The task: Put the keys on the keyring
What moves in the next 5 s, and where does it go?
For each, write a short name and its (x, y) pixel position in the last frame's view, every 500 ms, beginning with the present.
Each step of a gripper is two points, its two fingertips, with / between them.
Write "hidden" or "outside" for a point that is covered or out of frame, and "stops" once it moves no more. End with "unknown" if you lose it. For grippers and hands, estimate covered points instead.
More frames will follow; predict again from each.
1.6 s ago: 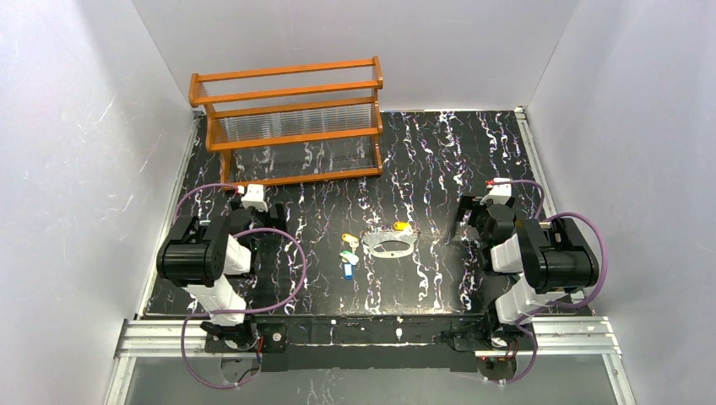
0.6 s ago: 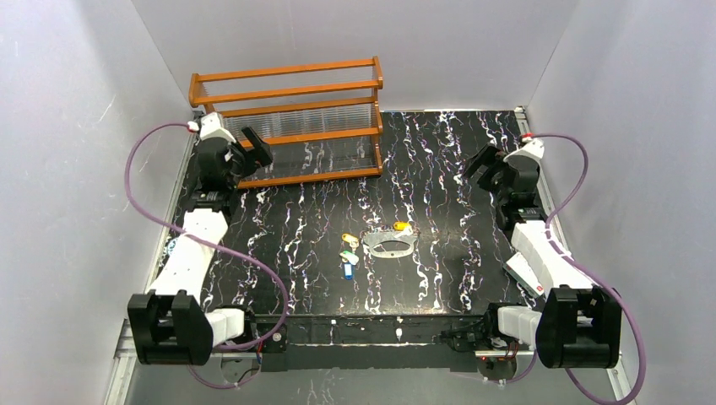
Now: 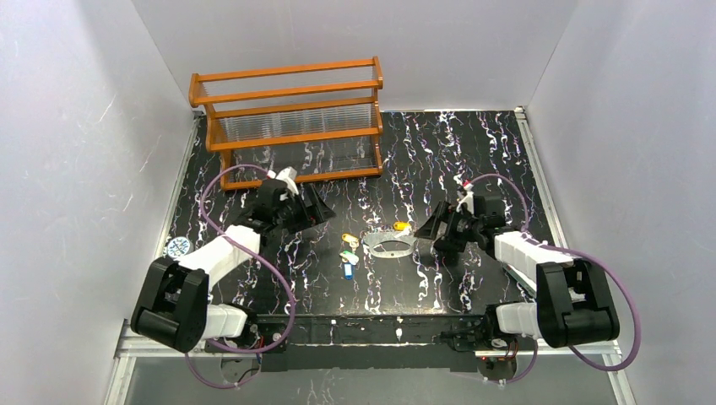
large metal keyring plate: (389, 243) (385, 241) (380, 240) (376, 238) stops
key with yellow tag: (402, 227) (396, 225) (391, 223) (385, 220) (381, 217) (375, 214) (375, 214) hidden hidden hidden hidden
key with yellow tag: (350, 239) (347, 240) (344, 241) (340, 242) stops
robot's left gripper: (313, 222)/(333, 213) (338, 237)/(359, 235) (333, 235)/(354, 236) (334, 222)/(353, 222) (346, 231)/(359, 231) (334, 235)/(351, 235) (324, 221)/(338, 214) (320, 228)/(333, 219) (319, 229)/(332, 220) stops
robot's right gripper: (415, 234)/(434, 243) (392, 234)/(406, 237) (394, 234)/(406, 234) (396, 252)/(398, 253) (389, 241)/(389, 241) (391, 233)/(400, 233) (384, 229)/(396, 228) (363, 231)/(372, 229) (349, 236)/(355, 234) (339, 241)/(347, 237) (348, 238)/(350, 237)

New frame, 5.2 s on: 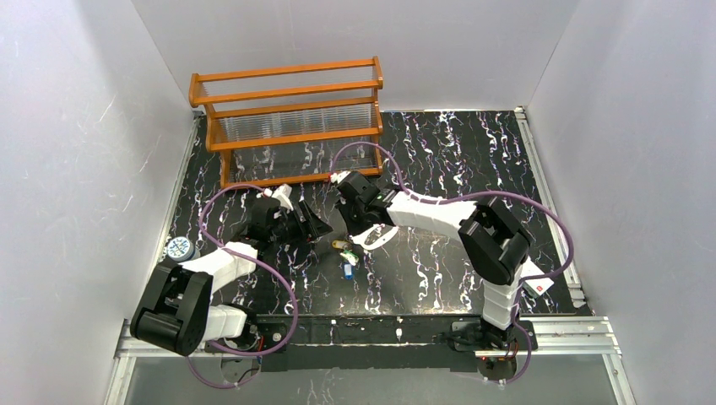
large metal keyring plate: (374, 235) (375, 234) (375, 233) (378, 255) (378, 256) (376, 254) (374, 252) (373, 250) (371, 247) stops
key with yellow tag: hidden hidden hidden hidden (378, 237) (374, 235) (369, 233) (367, 232) (365, 230) (364, 230) (371, 231)
key with yellow tag: (340, 245) (340, 244) (340, 244) (352, 261) (352, 263) (350, 263) (349, 263) stops
key with green tag: (350, 257) (350, 257) (350, 257) (350, 275) stops
robot's left gripper: (316, 235)/(330, 228) (319, 237)/(332, 229) (322, 235)/(335, 228) (328, 236)/(342, 232) (344, 246)/(358, 251) (343, 240)/(358, 248) (341, 236)/(351, 237) (343, 242)/(350, 240) (342, 246)/(349, 244) (338, 247)/(345, 245) (333, 245)/(340, 243)
robot's right gripper: (350, 232)/(353, 230) (353, 235)/(361, 232) (363, 239)/(374, 236) (369, 270)/(377, 269) (388, 245)/(396, 248) (393, 249)/(401, 254) (383, 234)/(391, 237) (366, 246)/(372, 247) (359, 225)/(367, 226) (352, 229)/(355, 228) (356, 229)/(356, 229)

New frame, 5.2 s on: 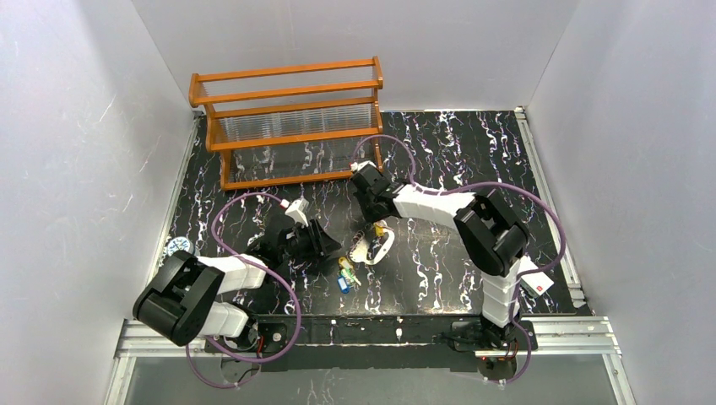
large metal keyring plate: (373, 244) (373, 244) (373, 245) (373, 246) (372, 246) (370, 247) (366, 238) (367, 218) (366, 235) (371, 238) (364, 236)
key with yellow tag: (379, 230) (380, 230) (380, 231) (380, 234) (380, 234) (379, 233) (380, 226) (389, 214) hidden (359, 219) hidden
key with yellow tag: (343, 263) (343, 263) (343, 263) (343, 263) (343, 263) (342, 263) (341, 257) (347, 235) (365, 264) (385, 262) (364, 263)
robot's left gripper: (332, 246)/(340, 244) (332, 247)/(340, 246) (336, 238)/(344, 237) (342, 233)/(350, 232) (343, 236)/(349, 235) (341, 238)/(348, 237) (336, 215)/(344, 217) (339, 203)/(346, 209) (341, 200)/(346, 207) (354, 219)/(358, 225) (354, 222)/(358, 229)
robot's right gripper: (371, 217)/(371, 217) (387, 212)/(388, 211) (364, 220)/(369, 220) (363, 233)/(367, 233) (358, 231)/(361, 232) (359, 232)/(359, 232) (361, 215)/(361, 215) (358, 203)/(358, 203) (360, 219)/(360, 219) (359, 216)/(359, 216) (360, 213)/(360, 213)

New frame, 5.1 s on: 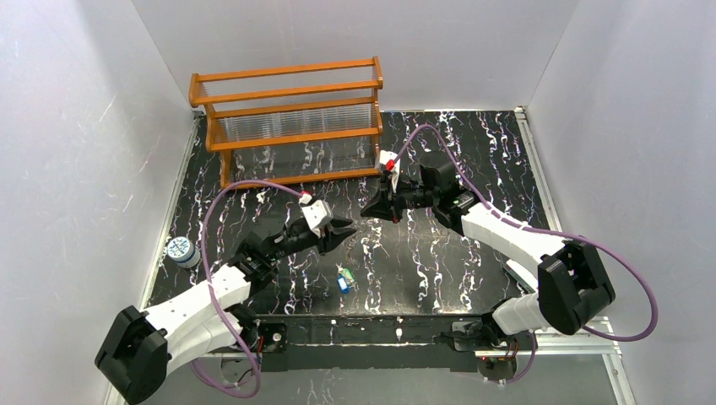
key with yellow tag: (361, 263) (340, 261) (355, 259) (369, 257) (383, 254) (376, 263) (378, 252) (383, 251) (370, 262) (357, 269) (351, 268)
robot's left gripper: (353, 222)/(357, 229) (338, 214)/(343, 220) (343, 214)/(347, 220) (351, 224)/(354, 230) (350, 226)/(355, 234) (358, 225)/(362, 233) (367, 237)/(368, 241) (362, 229)/(365, 236) (345, 226)/(349, 233) (355, 228)/(358, 236) (359, 230)/(361, 233)
robot's right gripper: (360, 212)/(360, 212) (360, 218)/(360, 218) (360, 221)/(360, 221) (360, 220)/(360, 220) (359, 219)/(359, 219) (359, 219)/(359, 219) (359, 218)/(359, 218) (360, 217)/(360, 217) (359, 223)/(359, 223) stops

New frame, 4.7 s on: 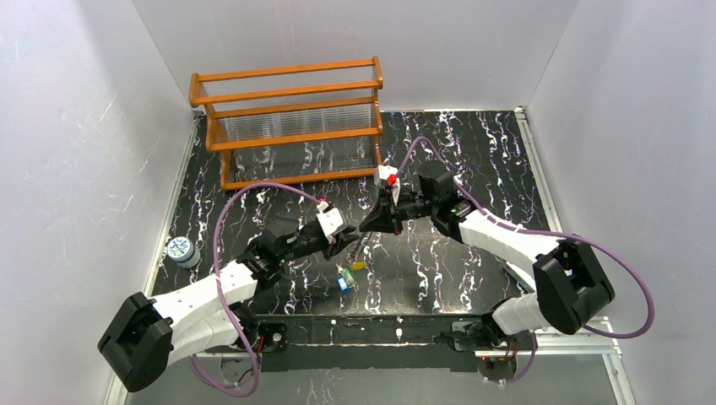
large metal keyring plate: (360, 244) (357, 244) (358, 242) (358, 242) (359, 242) (359, 243) (359, 242) (360, 248) (361, 263) (361, 263) (357, 258)
key with yellow tag: (357, 266) (347, 268) (345, 271) (352, 272) (359, 273) (364, 275) (362, 275) (359, 279) (358, 291) stops
robot's left gripper: (357, 229)/(360, 235) (360, 231)/(361, 232) (353, 229)/(354, 230) (353, 232)/(353, 234) (354, 234)/(355, 235) (355, 234)/(355, 236) (354, 233)/(356, 236) (349, 226)/(355, 238) (352, 239)/(355, 250) (359, 248)/(360, 254) (361, 250)/(361, 252)
robot's right gripper: (358, 228)/(358, 228) (359, 229)/(359, 229) (363, 231)/(364, 219) (366, 241)/(365, 232) (357, 238)/(357, 235) (356, 238)/(356, 231) (356, 235)/(356, 235) (358, 239)/(358, 239) (364, 253)/(364, 253) stops

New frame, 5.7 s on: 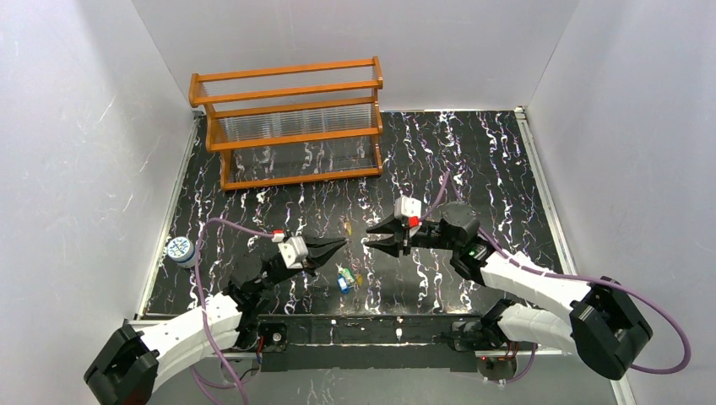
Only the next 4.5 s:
robot's left gripper: (346, 239)/(347, 240) (342, 238)/(342, 240) (345, 241)/(345, 243) (346, 242)/(346, 244) (345, 242)/(346, 244) (342, 236)/(348, 250) (352, 234)/(357, 246) (360, 245)/(360, 247) stops
robot's right gripper: (364, 243)/(365, 232) (359, 244)/(359, 233) (355, 244)/(354, 234) (350, 243)/(349, 237) (348, 241)/(348, 241) (352, 239)/(352, 239) (359, 245)/(359, 245) (359, 246)/(359, 246) (358, 246)/(358, 240) (359, 252)/(359, 242)

